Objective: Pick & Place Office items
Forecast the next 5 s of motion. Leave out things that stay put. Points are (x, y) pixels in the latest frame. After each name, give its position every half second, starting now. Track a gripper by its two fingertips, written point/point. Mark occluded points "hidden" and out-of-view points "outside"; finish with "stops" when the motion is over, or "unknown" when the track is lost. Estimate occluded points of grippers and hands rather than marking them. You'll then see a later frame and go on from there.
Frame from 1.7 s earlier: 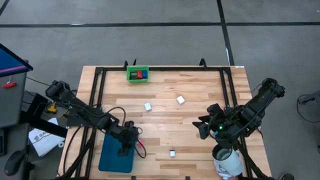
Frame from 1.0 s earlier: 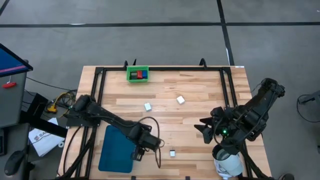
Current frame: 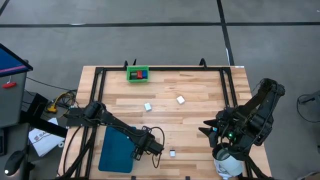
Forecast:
red block with white stem: hidden hidden hidden hidden hidden hidden (118, 142) (110, 139) stops
robot's left gripper: (142, 141)/(139, 148) (142, 141)/(141, 145) (147, 135)/(147, 139) (124, 134)/(124, 138) (129, 145)/(129, 149) (131, 142)/(131, 146) (132, 140)/(132, 146) (129, 137)/(130, 141) (146, 147)/(145, 153) (165, 146)/(164, 154) (173, 147)/(172, 156)

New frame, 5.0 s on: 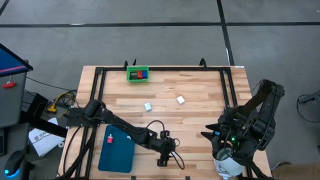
white block with dark end: (173, 152) (173, 154) hidden hidden hidden hidden (185, 153) (185, 153) (185, 153) hidden hidden
robot's left gripper: (173, 147)/(172, 156) (174, 150)/(173, 159) (174, 147)/(174, 157) (173, 149)/(174, 157) (174, 153)/(174, 154) (180, 153)/(180, 159) (184, 145)/(184, 154) (184, 148)/(183, 157) (174, 136)/(174, 144) (159, 124)/(160, 132) (155, 122)/(156, 130)
robot's right gripper: (201, 132)/(205, 127) (200, 133)/(204, 128) (200, 133)/(204, 128) (200, 134)/(204, 128) (200, 134)/(205, 128) (200, 134)/(204, 129) (200, 134)/(205, 129) (200, 134)/(205, 129) (205, 158)/(209, 150) (193, 158)/(195, 151) (189, 160)/(191, 153)

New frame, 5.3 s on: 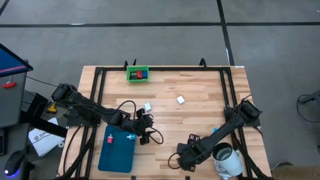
white block with dark end: hidden hidden hidden hidden hidden hidden hidden hidden hidden (169, 146) (157, 143)
robot's left gripper: (154, 123)/(155, 131) (152, 121)/(154, 129) (152, 119)/(154, 127) (152, 119)/(153, 127) (150, 122)/(152, 130) (151, 122)/(152, 130) (151, 122)/(152, 130) (150, 122)/(152, 130) (147, 126)/(148, 134) (146, 133)/(145, 143) (151, 138)/(148, 149)
robot's right gripper: (187, 159)/(189, 148) (187, 157)/(189, 147) (185, 156)/(187, 146) (186, 153)/(186, 152) (187, 154)/(187, 153) (185, 155)/(183, 145) (181, 158)/(177, 148) (181, 156)/(178, 148) (178, 158)/(177, 154) (168, 148)/(167, 144) (154, 149)/(154, 146)

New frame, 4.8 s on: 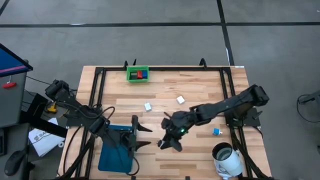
white block with dark end: (161, 143) (151, 143) (150, 143) (150, 141) (149, 143) (145, 133) (130, 134) (121, 137) (120, 140) (125, 137) (127, 140)
robot's left gripper: (153, 132)/(151, 143) (151, 140)/(146, 151) (153, 138)/(149, 149) (154, 137)/(151, 147) (154, 140)/(151, 146) (147, 133)/(145, 138) (131, 128)/(129, 133) (120, 136)/(118, 140) (121, 138)/(121, 142) (126, 135)/(126, 139) (127, 137)/(127, 141)
robot's right gripper: (161, 147)/(161, 144) (150, 147)/(151, 145) (150, 147)/(150, 144) (149, 145)/(149, 143) (147, 144)/(147, 141) (144, 138)/(145, 134) (144, 139)/(145, 135) (153, 150)/(156, 145) (162, 155)/(166, 150) (160, 152)/(164, 148) (158, 149)/(162, 145)

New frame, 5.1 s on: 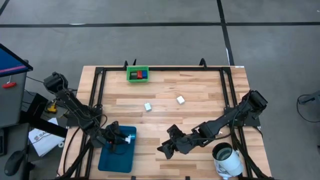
white charger cube: (148, 107) (148, 107) (148, 107) (148, 107) (148, 107) (148, 107) (148, 107) (148, 107) (148, 107) (148, 107) (140, 114)
robot's left gripper: (128, 138)/(128, 142) (130, 141)/(130, 145) (131, 140)/(131, 145) (131, 140)/(131, 146) (140, 129)/(139, 137) (139, 113)/(139, 121) (143, 104)/(148, 107) (142, 109)/(150, 110) (144, 111)/(152, 110) (144, 110)/(149, 108) (145, 104)/(149, 103)
robot's right gripper: (158, 149)/(162, 145) (158, 149)/(162, 145) (157, 149)/(161, 145) (157, 149)/(161, 145) (157, 149)/(161, 145) (158, 150)/(162, 145) (159, 149)/(163, 145) (166, 148)/(169, 144) (171, 146)/(174, 141) (176, 145)/(178, 139) (176, 143)/(178, 138)

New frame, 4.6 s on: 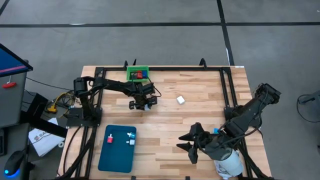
white charger cube: (147, 107) (138, 115) (129, 123) (119, 132) (120, 136) (125, 139) hidden (123, 141) stops
robot's left gripper: (145, 109)/(149, 108) (145, 104)/(149, 104) (131, 115)/(135, 117) (115, 135)/(118, 138) (116, 139)/(119, 142) (120, 141)/(125, 145) (135, 137)/(136, 142) (133, 124)/(134, 129) stops
robot's right gripper: (177, 145)/(179, 139) (176, 142)/(178, 136) (172, 131)/(175, 127) (169, 125)/(172, 121) (168, 124)/(172, 120) (172, 123)/(176, 119) (177, 109)/(184, 104) (181, 95)/(188, 91) (177, 101)/(183, 97) stops

